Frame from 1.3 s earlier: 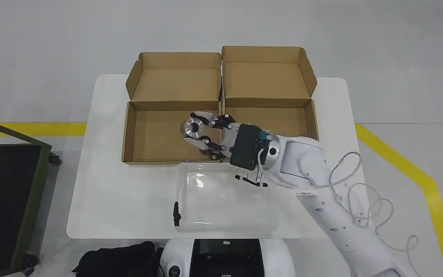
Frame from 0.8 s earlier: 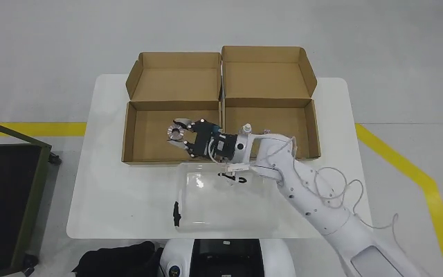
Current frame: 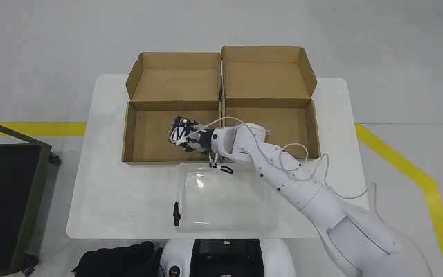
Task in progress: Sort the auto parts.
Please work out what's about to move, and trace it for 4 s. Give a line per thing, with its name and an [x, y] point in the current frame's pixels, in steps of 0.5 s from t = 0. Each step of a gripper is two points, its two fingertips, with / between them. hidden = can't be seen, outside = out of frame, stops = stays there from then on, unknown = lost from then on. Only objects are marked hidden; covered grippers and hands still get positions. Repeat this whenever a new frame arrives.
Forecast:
silver metal cylindrical part: [175, 137] hidden hidden [183, 142] stops
robot's right gripper: [171, 139]/[175, 127] [175, 144]/[178, 132] [173, 153]/[179, 124] [167, 142]/[183, 96] [208, 134]/[235, 88] [256, 135]/[294, 100] [295, 150]/[341, 127] [309, 161]/[358, 143] [309, 161]/[358, 143]

